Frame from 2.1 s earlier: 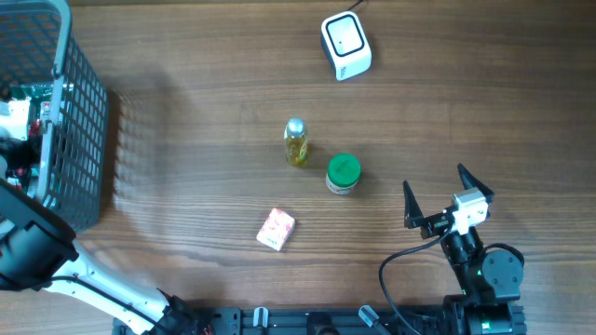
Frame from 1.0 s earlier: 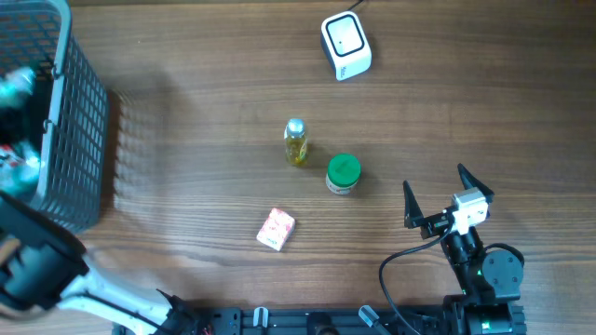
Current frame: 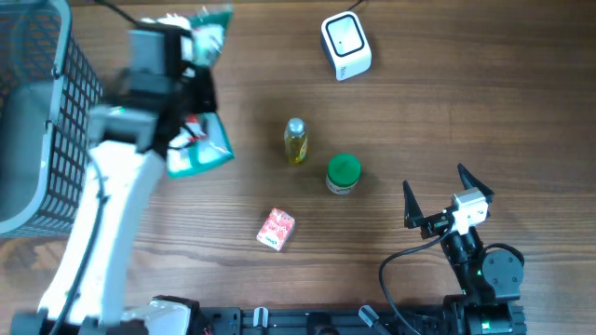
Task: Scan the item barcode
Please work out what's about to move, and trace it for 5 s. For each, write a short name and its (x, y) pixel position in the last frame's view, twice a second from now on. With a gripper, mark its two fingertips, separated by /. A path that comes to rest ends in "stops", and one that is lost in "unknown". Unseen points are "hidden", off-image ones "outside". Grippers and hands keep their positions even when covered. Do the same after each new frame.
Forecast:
green 3M packet: (191, 95) (210, 143) (209, 149) (208, 155) stops
red stick sachet: (194, 117) (218, 156) (221, 167) (224, 178) (225, 184) stops
robot's left gripper: (194, 82)/(198, 82) (209, 131)/(211, 131) (205, 142)/(227, 144) (198, 140)/(235, 144) (98, 65)/(157, 53) (61, 102)/(120, 83) stops

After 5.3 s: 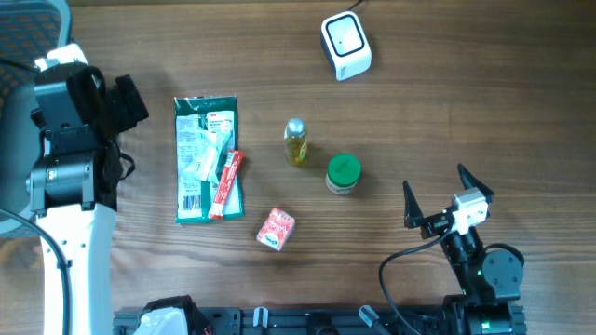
robot's right gripper: (405, 182)/(455, 166) (412, 181)/(464, 164) (426, 182)/(453, 162) (444, 177)/(434, 167) (444, 177)/(434, 167) (416, 185)/(426, 168) (377, 211)/(413, 174) (392, 192)/(431, 173) (423, 146)/(471, 148) (394, 119)/(419, 128) (358, 157)/(394, 164)

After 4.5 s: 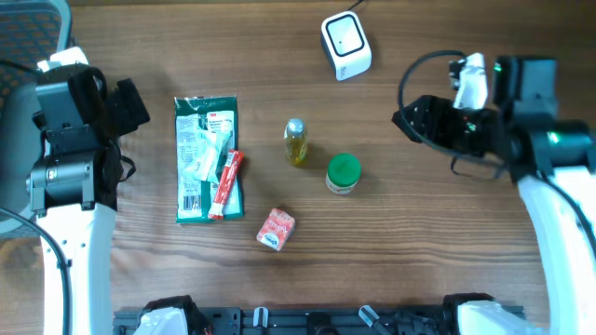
robot's right gripper: (394, 119)/(419, 128) (358, 157)/(394, 164) (337, 157)/(381, 160) (338, 157)/(383, 161) (335, 161)/(379, 164) (324, 166)/(368, 173) (334, 170)/(361, 173) (327, 166)/(371, 165) (325, 171)/(369, 180) (331, 163)/(367, 175) (340, 173)/(368, 180)

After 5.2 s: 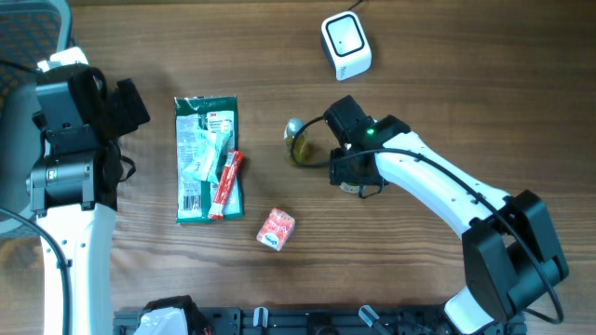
green-lidded jar: (353, 173) (351, 173) (351, 173) (351, 173) (351, 173) (351, 173) (352, 173) (352, 170) (350, 156) (346, 159) (338, 169)
robot's right gripper: (339, 176)/(368, 175) (336, 171)/(369, 172) (331, 168)/(375, 167) (333, 169)/(372, 170) (335, 170)/(370, 171) (336, 175)/(369, 176) (337, 178)/(372, 179) (338, 174)/(367, 176) (335, 152)/(363, 159) (332, 154)/(358, 164) (324, 161)/(350, 172)

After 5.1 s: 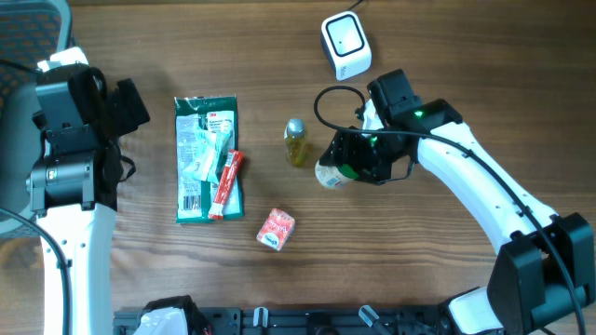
green-lidded jar: (336, 171) (329, 177) (321, 181) (322, 181) (343, 160) (374, 129) hidden (345, 13) (338, 9) (334, 13) hidden
robot's right gripper: (322, 163)/(347, 175) (306, 170)/(326, 194) (305, 168)/(324, 193) (304, 168)/(323, 193) (333, 163)/(358, 178) (366, 87)/(402, 80) (334, 48)/(363, 34) (337, 6)/outside (322, 16)/(348, 4) (321, 19)/(346, 8) (350, 0)/outside

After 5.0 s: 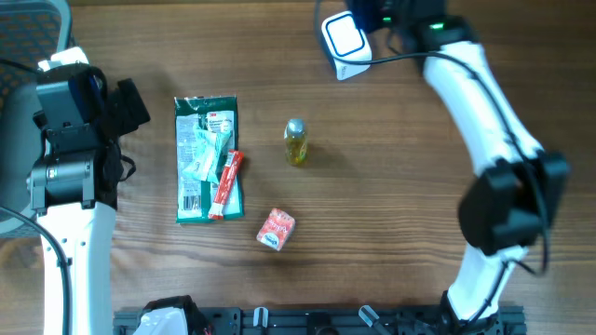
small yellow bottle with silver cap: (296, 142) (296, 142) (296, 142) (296, 142) (296, 142) (296, 142) (299, 142) (304, 142) (309, 144) stops
robot's right gripper: (350, 0)/outside (448, 114)/(478, 121) (454, 131)/(493, 145) (398, 92)/(432, 101) (277, 111)/(322, 104) (275, 132)/(310, 130) (283, 138)/(307, 133) (291, 137)/(311, 130) (287, 137)/(329, 122) (295, 136)/(323, 126) (304, 133)/(322, 127)

